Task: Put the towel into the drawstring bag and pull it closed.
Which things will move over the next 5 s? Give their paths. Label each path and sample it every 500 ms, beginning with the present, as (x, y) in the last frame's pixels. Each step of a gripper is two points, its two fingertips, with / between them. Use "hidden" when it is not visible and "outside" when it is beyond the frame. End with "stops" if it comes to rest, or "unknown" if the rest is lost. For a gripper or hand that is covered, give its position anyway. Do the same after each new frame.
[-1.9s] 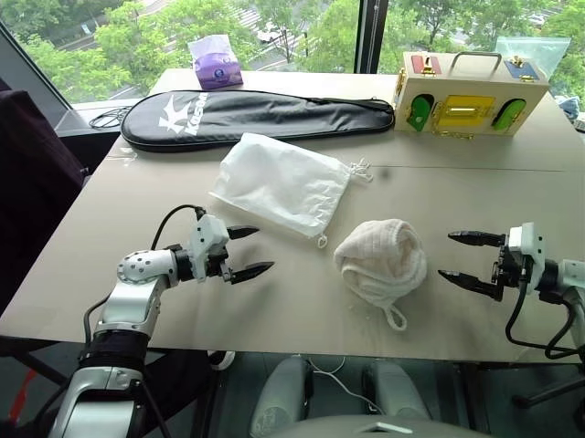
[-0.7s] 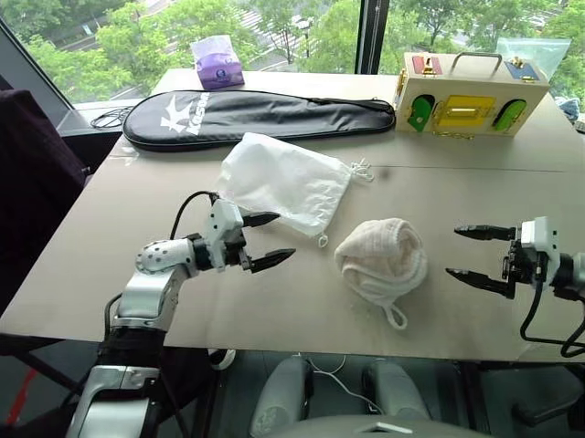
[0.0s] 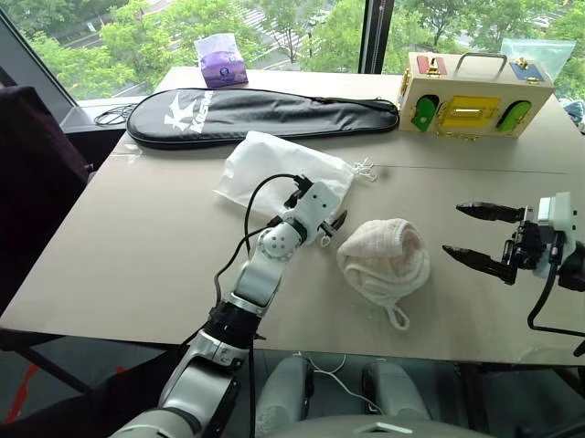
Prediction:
white drawstring bag: (282, 183) (282, 183) (274, 177) (275, 178) (271, 178) (259, 176) (282, 145) (286, 144) stops
rolled cream towel: (382, 263) (382, 263) (382, 263) (382, 263) (382, 263) (382, 263) (382, 263) (382, 263) (392, 271) (395, 295) (392, 320)
left gripper: (325, 190)/(347, 211) (318, 198)/(337, 222) (296, 206)/(313, 224) (310, 201)/(327, 221) (310, 200)/(324, 215) (305, 199)/(311, 204) (296, 144)/(299, 148) (293, 132)/(296, 136) (294, 134)/(298, 138) (296, 136)/(299, 140) (299, 138)/(303, 142)
right gripper: (455, 207)/(442, 246) (463, 203)/(447, 242) (463, 202)/(446, 241) (462, 205)/(445, 244) (462, 208)/(446, 247) (462, 209)/(446, 248) (454, 202)/(437, 238) (427, 197)/(408, 218) (410, 232)/(392, 251) (404, 261)/(390, 285) (401, 293)/(389, 311)

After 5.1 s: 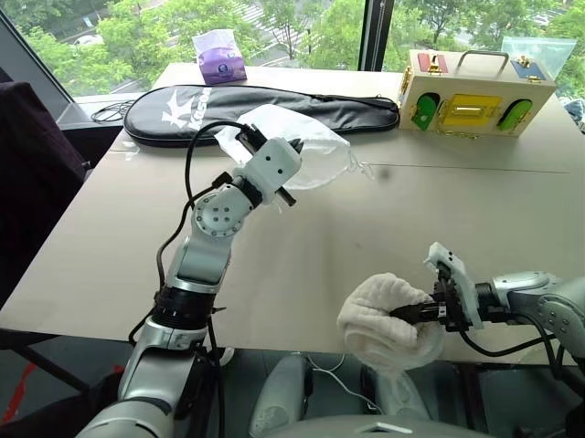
white drawstring bag: (287, 147) (326, 166) (336, 172) (314, 156) (290, 201) (295, 180) (307, 172) (309, 184) (309, 186) (309, 174) (323, 178)
rolled cream towel: (391, 323) (364, 242) (348, 208) (358, 182) (336, 213) (342, 196) (346, 184) (346, 189) (345, 189) (337, 178) (343, 182)
left gripper: (300, 139)/(303, 142) (318, 141)/(322, 144) (336, 162)/(340, 167) (341, 180)/(344, 186) (348, 180)/(351, 185) (356, 178)/(360, 183) (354, 168)/(359, 174) (347, 162)/(353, 167) (348, 162)/(353, 167) (363, 174)/(367, 179) (356, 159)/(360, 164)
right gripper: (400, 297)/(388, 314) (378, 225)/(372, 230) (364, 197)/(358, 200) (372, 171)/(368, 180) (352, 199)/(345, 210) (356, 190)/(351, 200) (358, 171)/(353, 179) (358, 179)/(352, 183) (357, 184)/(351, 186) (350, 176)/(347, 182) (356, 164)/(351, 172)

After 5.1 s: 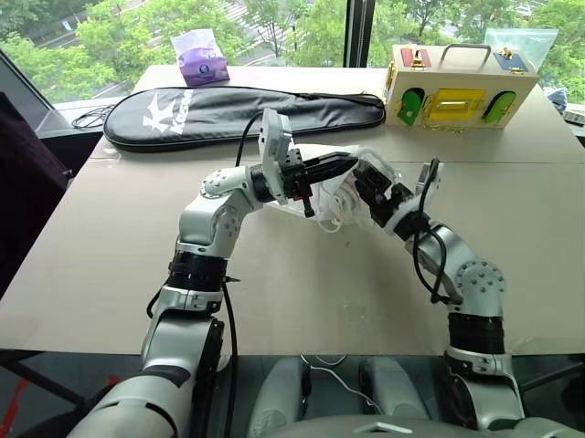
white drawstring bag: (327, 180) (331, 180) (333, 180) (337, 172) (347, 163) (367, 173) (369, 174) (371, 174) (373, 176) (367, 176) (365, 179)
rolled cream towel: (346, 183) (347, 183) (349, 183) (355, 175) hidden (370, 176) (372, 177) (373, 177) (373, 181) (371, 182) hidden
left gripper: (354, 154)/(358, 160) (354, 149)/(358, 153) (356, 149)/(360, 154) (367, 151)/(371, 157) (378, 155)/(382, 160) (364, 143)/(369, 147) (365, 142)/(372, 149) (367, 140)/(374, 150) (358, 144)/(373, 167) (326, 190)/(344, 221) (344, 210)/(356, 232)
right gripper: (357, 161)/(353, 169) (366, 201)/(362, 203) (357, 203)/(354, 205) (350, 182)/(346, 185) (364, 176)/(360, 180) (407, 192)/(402, 194) (424, 184)/(419, 186) (441, 175)/(437, 178) (452, 168)/(448, 170) (447, 172)/(442, 174) (445, 171)/(441, 174)

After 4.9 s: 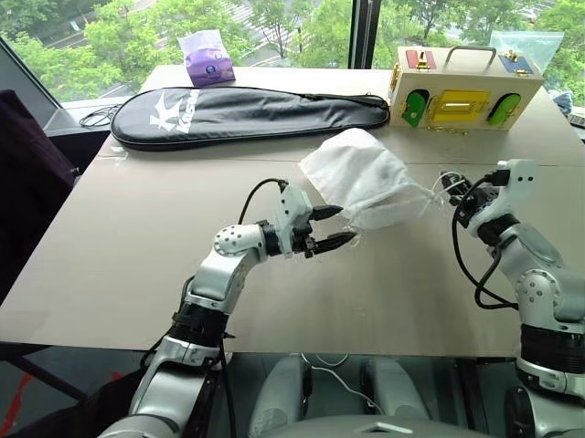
white drawstring bag: (365, 179) (364, 180) (364, 181) (364, 176) (365, 151) (367, 127) (368, 120) (369, 135) (369, 150) (371, 159) (363, 215)
left gripper: (344, 208)/(356, 234) (347, 217)/(352, 227) (348, 223)/(363, 251) (348, 216)/(365, 249) (297, 148)/(309, 169) (245, 81)/(253, 89) (190, 22)/(196, 26) (161, 44)/(167, 44) (164, 80)/(170, 80) (264, 144)/(268, 147) (295, 181)/(304, 193)
right gripper: (445, 172)/(441, 174) (445, 171)/(441, 174) (445, 171)/(441, 174) (452, 163)/(447, 166) (487, 123)/(481, 126) (522, 83)/(516, 86) (559, 57)/(552, 59) (574, 93)/(568, 96) (563, 132)/(558, 134) (472, 188)/(469, 190) (454, 204)/(442, 210)

